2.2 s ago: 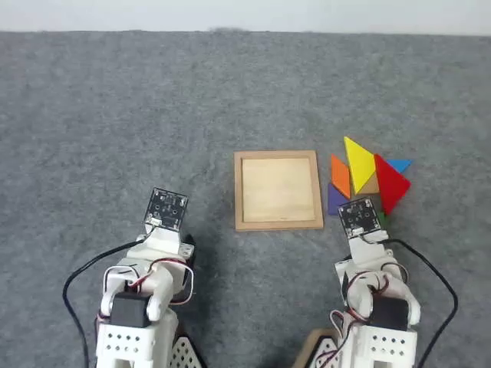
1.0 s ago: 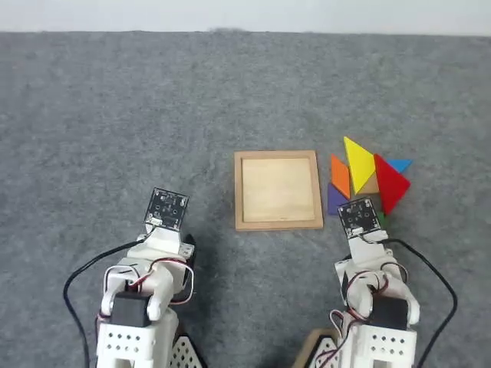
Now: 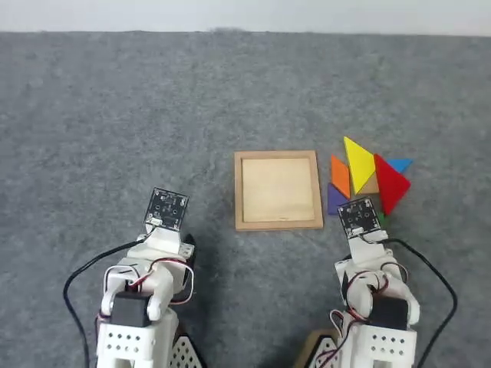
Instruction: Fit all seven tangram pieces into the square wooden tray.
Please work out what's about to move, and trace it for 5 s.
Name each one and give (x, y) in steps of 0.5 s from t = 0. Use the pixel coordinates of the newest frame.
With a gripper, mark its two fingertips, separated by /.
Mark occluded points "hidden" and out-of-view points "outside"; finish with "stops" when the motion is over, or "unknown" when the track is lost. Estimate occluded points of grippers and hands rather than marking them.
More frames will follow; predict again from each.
right gripper: (353, 256)/(361, 254) (353, 256)/(361, 254) (353, 256)/(361, 254) (353, 256)/(361, 254) (353, 256)/(361, 254) (353, 256)/(361, 254) (353, 256)/(361, 254) (358, 253)/(366, 251) (367, 229)/(375, 228) (372, 196)/(381, 194) (375, 185)/(387, 184)

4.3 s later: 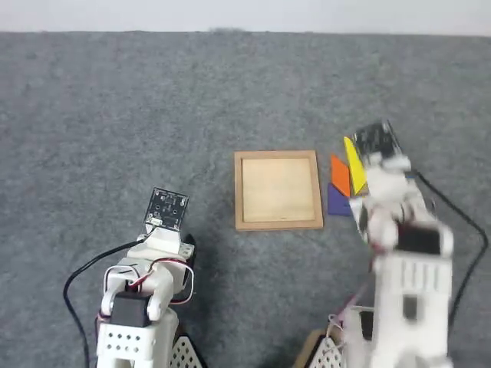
red large triangle: hidden hidden hidden (390, 184) (392, 186) (397, 195) (404, 199) (409, 201) hidden hidden hidden
right gripper: (371, 201)/(379, 199) (374, 189)/(385, 188) (377, 178)/(391, 177) (381, 168)/(398, 168) (385, 170)/(406, 171) (385, 187)/(409, 187) (385, 188)/(410, 188) (397, 188)/(420, 190) (398, 192)/(421, 194) (392, 199)/(417, 198) (386, 205)/(413, 202)

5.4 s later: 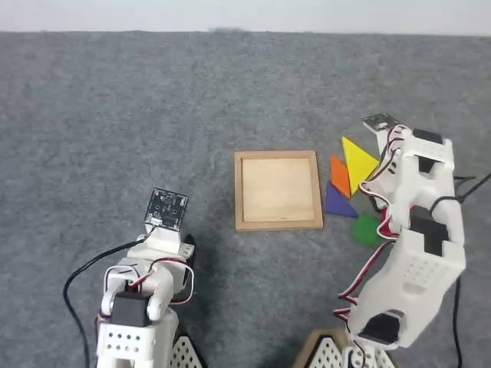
red large triangle: (399, 221) (404, 231) (404, 232) (413, 237) (415, 238) (404, 220) (321, 192) (288, 188) (272, 189) (259, 191) (263, 190)
right gripper: (379, 210)/(407, 203) (400, 210)/(422, 211) (394, 218)/(419, 225) (408, 222)/(428, 232) (408, 223)/(427, 232) (397, 207)/(416, 214) (310, 182)/(330, 179) (276, 177)/(296, 173) (260, 178)/(279, 174) (248, 177)/(269, 173) (259, 172)/(284, 168)

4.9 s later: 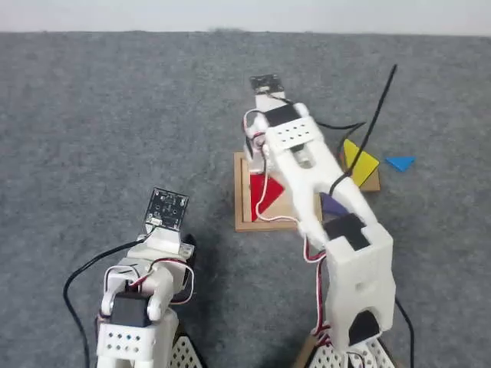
yellow large triangle: (357, 164) (357, 164) (357, 164) (357, 164) (358, 165) (359, 165) hidden hidden hidden (376, 176) (376, 176)
brown small triangle: (371, 182) (371, 182) (371, 182) (371, 182) hidden hidden hidden hidden hidden (376, 192) (376, 192)
right gripper: (254, 169)/(282, 165) (279, 185)/(295, 179) (279, 175)/(295, 170) (279, 165)/(296, 160) (299, 160)/(318, 156) (332, 158)/(355, 156) (344, 159)/(368, 156) (348, 160)/(371, 157) (359, 159)/(380, 158) (369, 157)/(389, 158) (382, 148)/(401, 153)

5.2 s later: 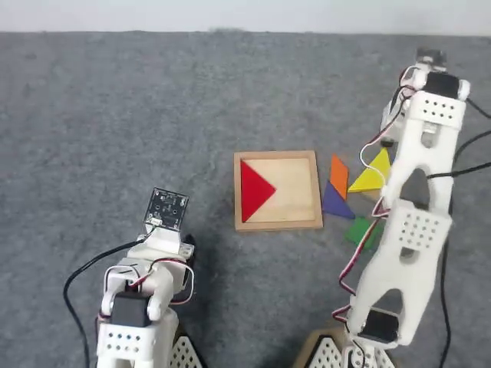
yellow large triangle: (376, 176) (376, 176) (377, 173) (377, 172) (376, 169) (375, 166) (374, 163) (289, 166) (280, 170) (285, 171) (285, 171)
right gripper: (387, 144)/(406, 150) (364, 191)/(389, 191) (362, 186)/(389, 188) (361, 165)/(387, 173) (358, 161)/(385, 170) (356, 158)/(383, 167) (354, 154)/(381, 163) (270, 157)/(299, 161) (263, 161)/(295, 169) (262, 159)/(301, 163) (268, 129)/(294, 123)

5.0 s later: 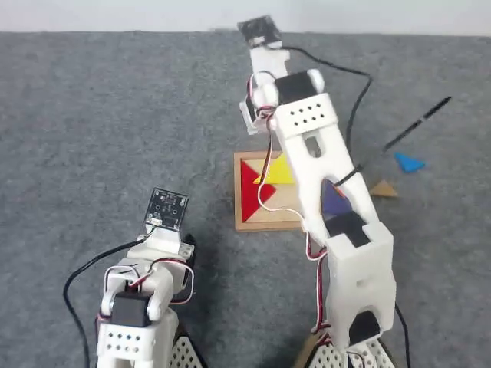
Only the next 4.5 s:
right gripper: (268, 129)/(294, 123) (275, 155)/(290, 150) (283, 149)/(294, 145) (298, 146)/(307, 144) (304, 148)/(313, 145) (305, 153)/(314, 151) (305, 159)/(313, 157) (306, 159)/(315, 157) (310, 175)/(318, 173) (301, 186)/(310, 183)

